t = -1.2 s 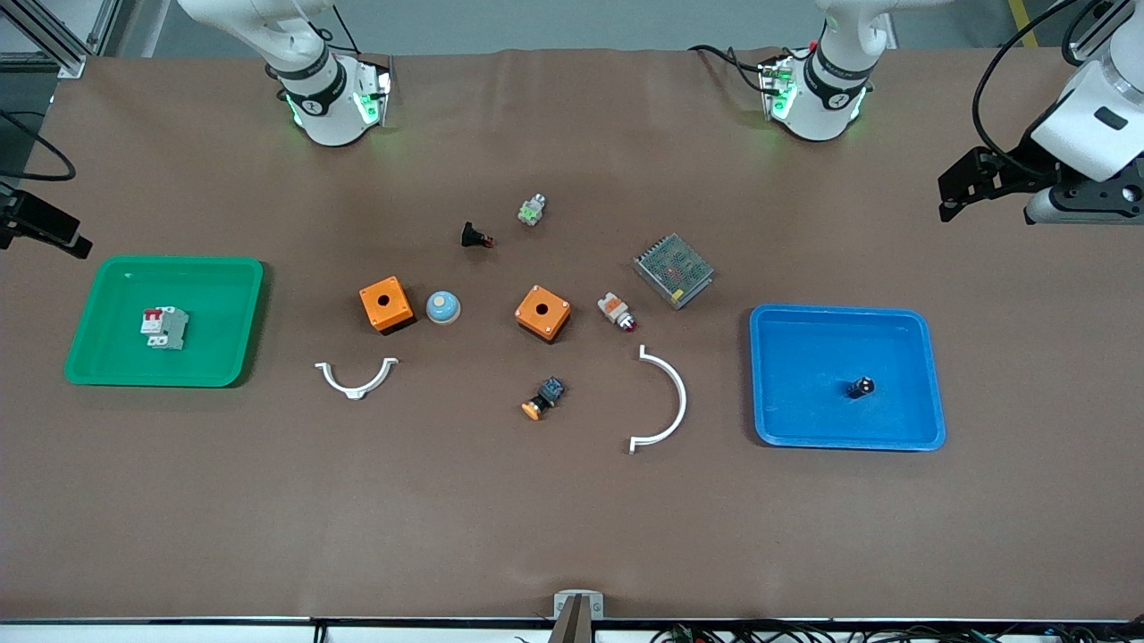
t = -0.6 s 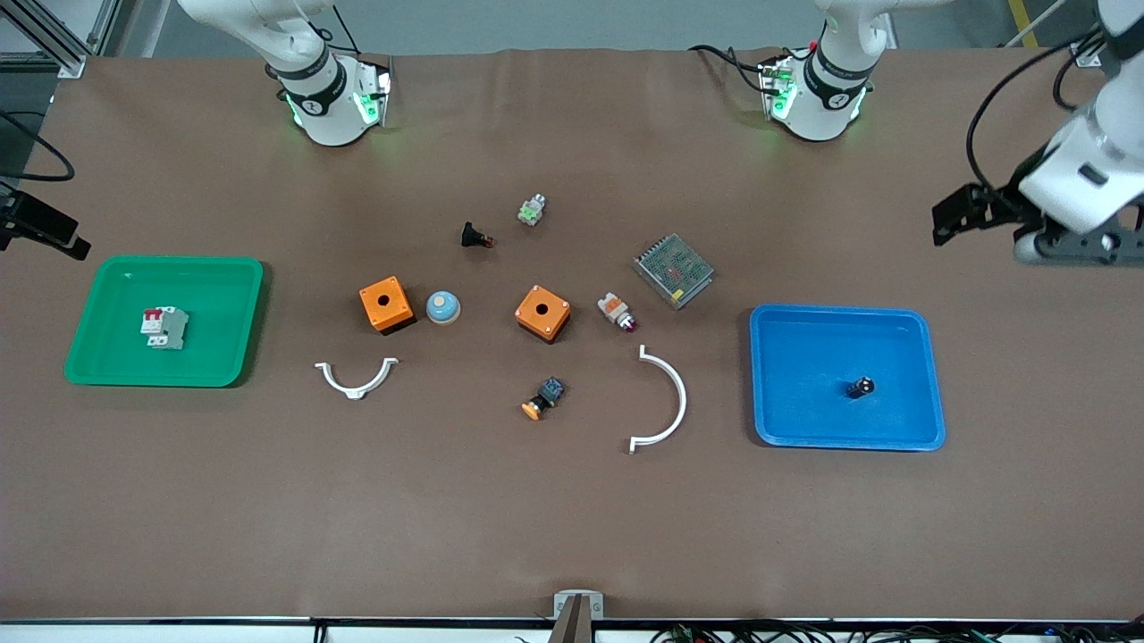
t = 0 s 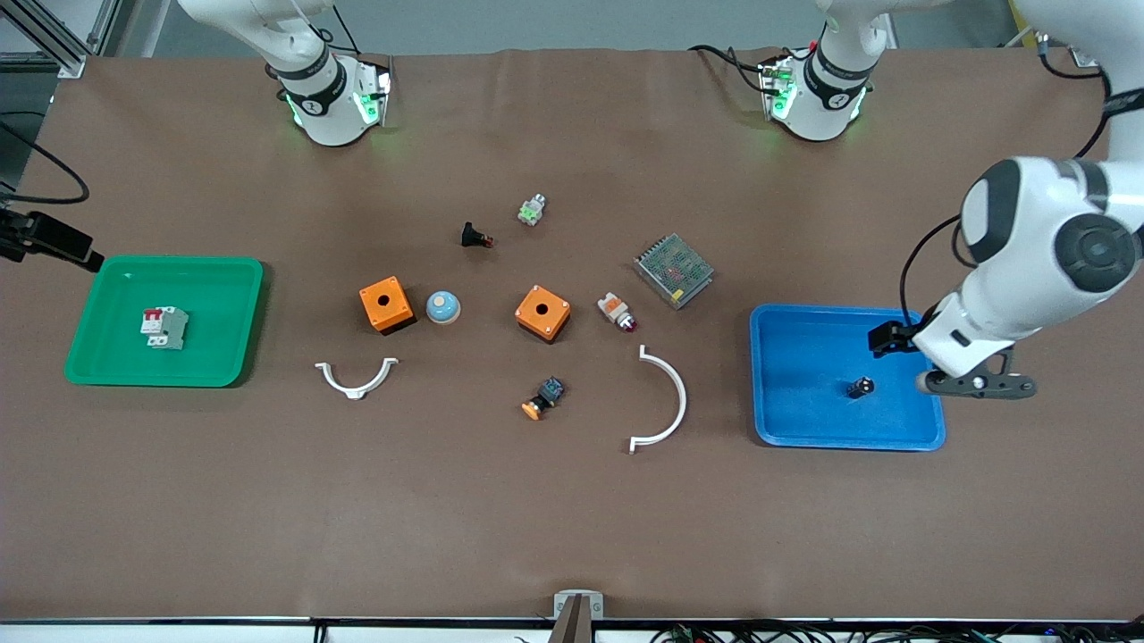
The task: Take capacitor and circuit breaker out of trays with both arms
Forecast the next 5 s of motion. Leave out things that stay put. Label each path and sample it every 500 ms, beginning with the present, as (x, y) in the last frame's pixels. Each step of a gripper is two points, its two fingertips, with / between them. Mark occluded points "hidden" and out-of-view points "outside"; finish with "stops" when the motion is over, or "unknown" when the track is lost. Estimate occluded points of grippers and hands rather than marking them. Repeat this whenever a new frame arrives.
white circuit breaker with red switches: (164, 327) (164, 327) (164, 327) (164, 327) (164, 327) (164, 327) (168, 324) (187, 313) (307, 309) (434, 323) (461, 344)
small black capacitor: (860, 386) (860, 386) (860, 386) (860, 386) (849, 386) (786, 388) hidden hidden hidden (645, 391) (645, 391)
robot's left gripper: (879, 352)/(939, 355) (872, 382)/(917, 383) (854, 386)/(893, 388) (851, 385)/(874, 386) (854, 397)/(872, 399) (784, 403)/(804, 408) (674, 394)/(692, 397) (634, 386)/(652, 387) (641, 403)/(686, 402) (757, 394)/(820, 383) (897, 317)/(974, 308)
robot's right gripper: (26, 254)/(97, 264) (31, 283)/(96, 297) (71, 314)/(126, 319) (106, 319)/(156, 319) (118, 319)/(165, 319) (137, 323)/(172, 323) (151, 324)/(171, 323) (150, 311)/(170, 309) (291, 304)/(314, 305) (439, 312)/(460, 314) (451, 338)/(471, 340)

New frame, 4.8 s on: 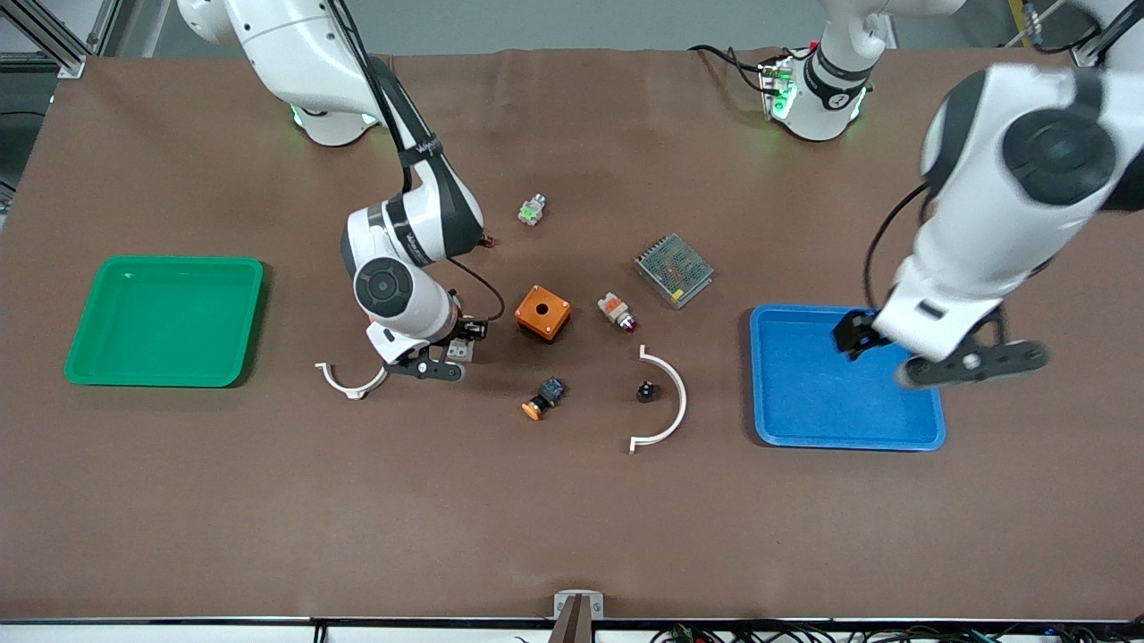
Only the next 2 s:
robot's left gripper: (852, 354)/(924, 343) (935, 273)/(1011, 266) (939, 216)/(1012, 211) (939, 210)/(1014, 208) (936, 206)/(1011, 204)
robot's right gripper: (450, 333)/(470, 335) (447, 337)/(476, 341) (397, 285)/(450, 291) (252, 237)/(309, 242) (92, 250)/(153, 252)

